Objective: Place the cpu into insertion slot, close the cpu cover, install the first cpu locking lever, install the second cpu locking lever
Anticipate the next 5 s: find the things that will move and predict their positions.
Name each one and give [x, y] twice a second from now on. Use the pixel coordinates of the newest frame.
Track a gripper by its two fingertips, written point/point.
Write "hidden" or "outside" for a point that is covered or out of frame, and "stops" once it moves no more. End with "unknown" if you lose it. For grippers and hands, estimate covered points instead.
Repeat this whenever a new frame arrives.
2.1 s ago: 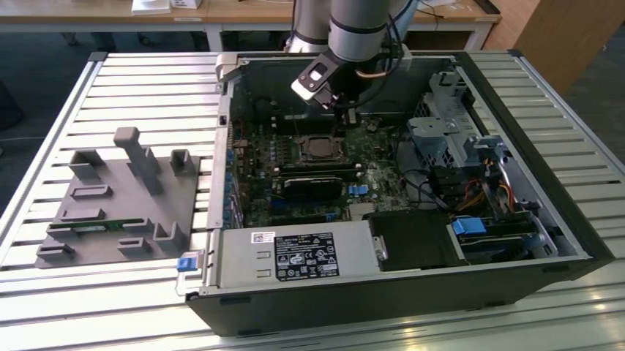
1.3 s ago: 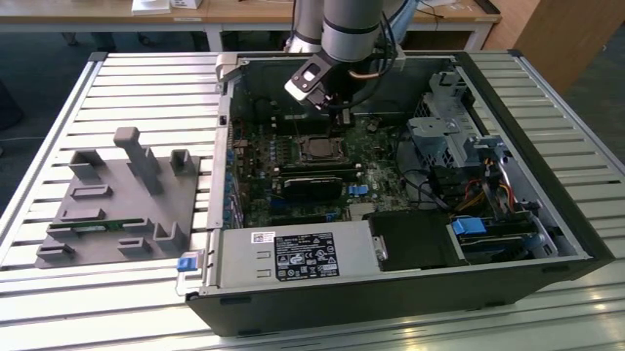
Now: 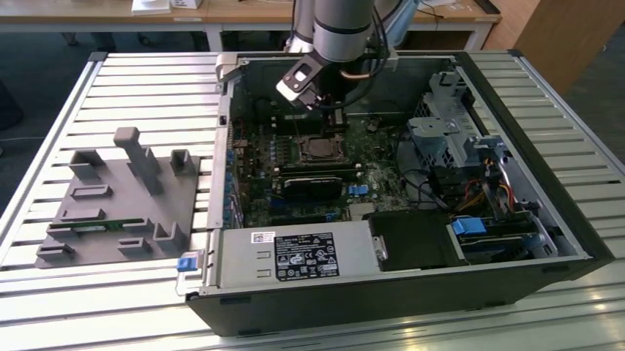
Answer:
gripper: [327, 141]/[327, 141] [327, 141]/[327, 141] [326, 141]/[326, 141] [326, 140]/[326, 140] [327, 136]/[327, 136] [327, 133]/[327, 133] [328, 129]/[328, 129] stops

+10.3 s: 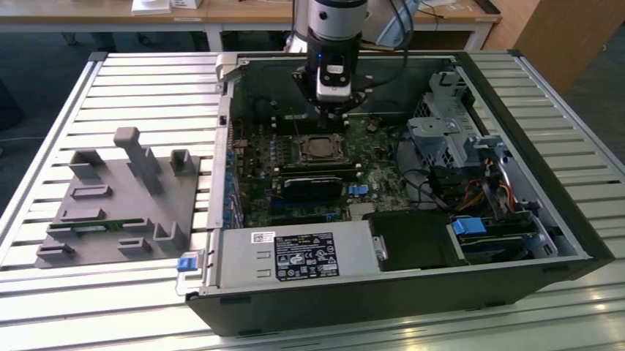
gripper: [325, 130]/[325, 129] [325, 130]/[325, 130] [325, 130]/[324, 130] [324, 130]/[324, 130] [324, 131]/[324, 131] [324, 131]/[324, 131] [324, 132]/[324, 131] [321, 132]/[321, 132] [314, 132]/[313, 132] [313, 133]/[312, 133] [306, 133]/[306, 133]

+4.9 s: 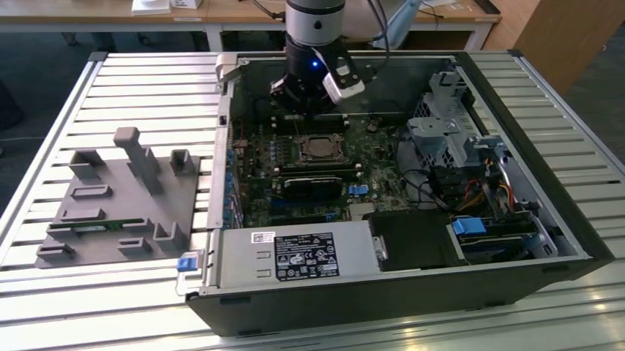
metal CPU locking lever: [297, 127] [297, 127] [297, 127] [297, 127] [297, 127] [297, 127] [297, 127] [297, 126] [300, 125] [312, 128] [314, 129]
gripper: [308, 133]/[307, 133] [300, 133]/[300, 133] [290, 134]/[290, 134] [286, 133]/[286, 133] [285, 129]/[285, 129] [285, 125]/[285, 125] [286, 124]/[286, 124] [290, 123]/[290, 123] [297, 122]/[296, 122] [304, 122]/[304, 122] [305, 121]/[305, 121]

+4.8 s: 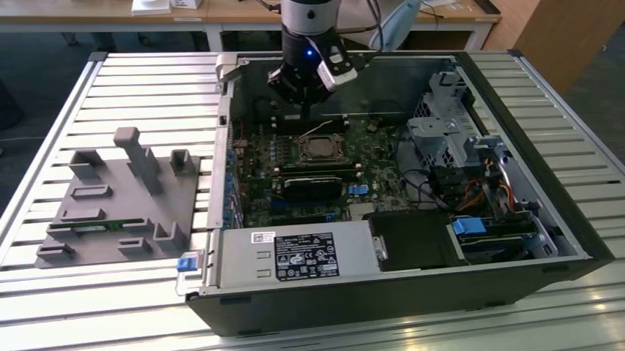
gripper: [305, 122]/[305, 122] [305, 122]/[305, 122] [307, 123]/[307, 123] [311, 124]/[311, 124] [312, 126]/[312, 126] [314, 126]/[314, 126] [316, 127]/[316, 127] stops

